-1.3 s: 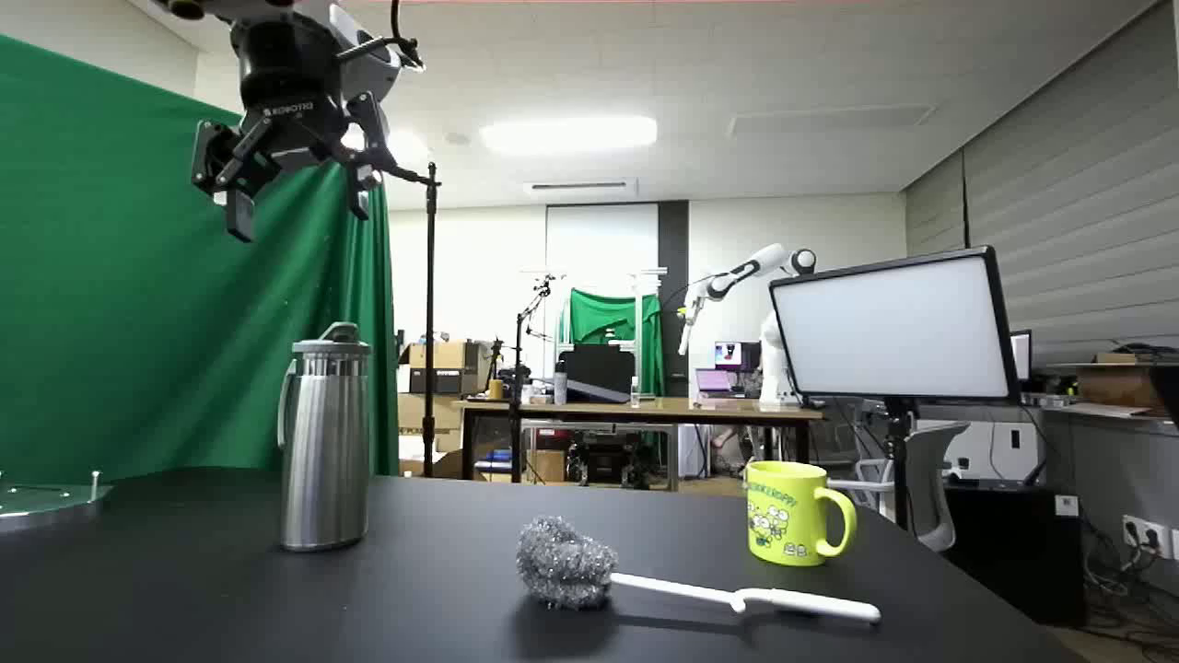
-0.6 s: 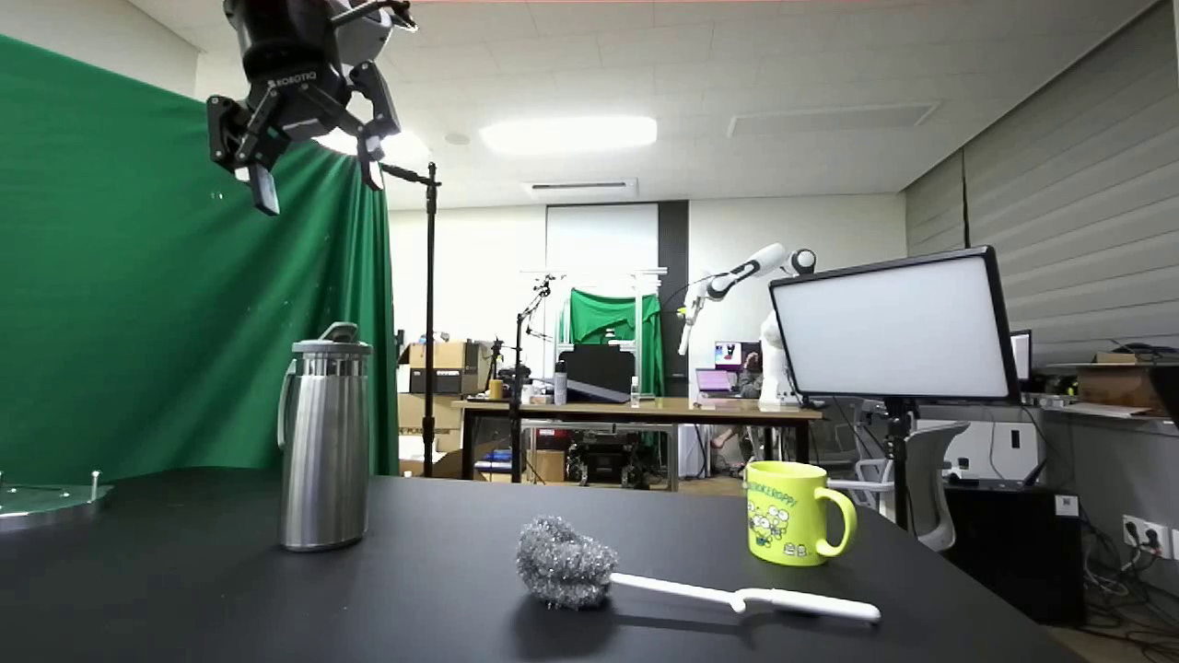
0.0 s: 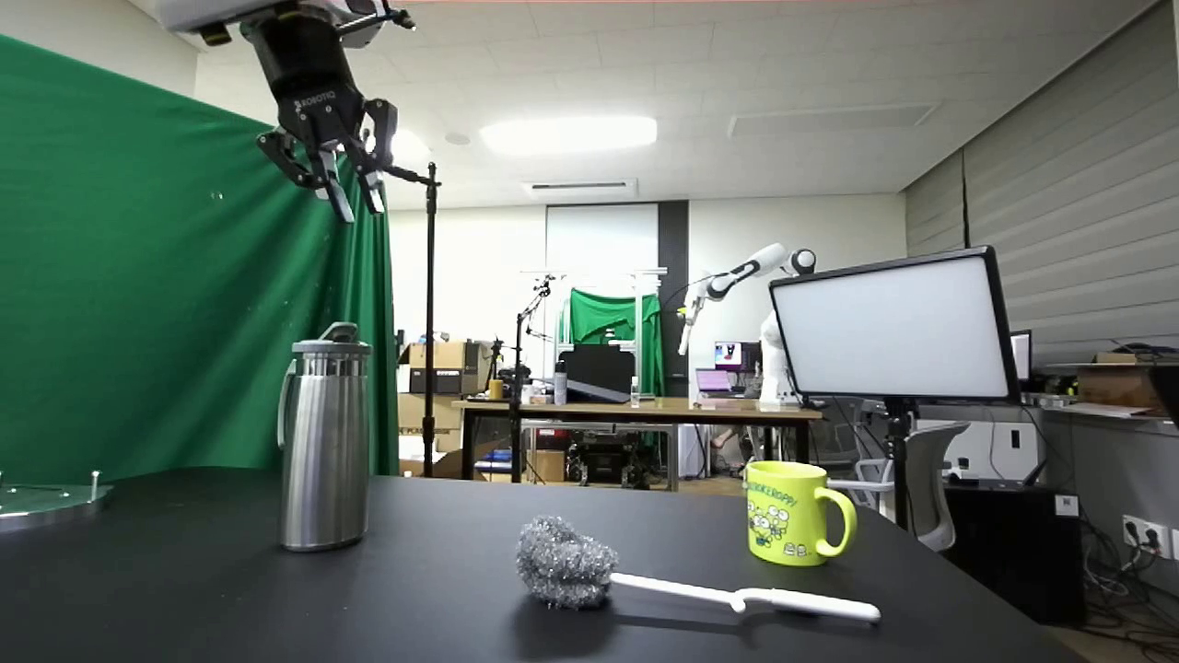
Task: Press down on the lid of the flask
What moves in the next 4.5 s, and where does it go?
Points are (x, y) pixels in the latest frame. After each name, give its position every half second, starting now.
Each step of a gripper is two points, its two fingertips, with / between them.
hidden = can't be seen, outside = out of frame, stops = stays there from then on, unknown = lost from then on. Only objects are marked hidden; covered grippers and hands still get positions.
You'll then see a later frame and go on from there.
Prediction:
black robot gripper: (350, 223)/(378, 214) (349, 264)/(353, 262) (345, 285)/(349, 283) (341, 300)/(346, 299) (338, 315)/(343, 315) (338, 322)/(344, 322) (340, 328)/(345, 328) (341, 335)/(346, 335) (341, 337)/(346, 337) (343, 321)/(348, 321)

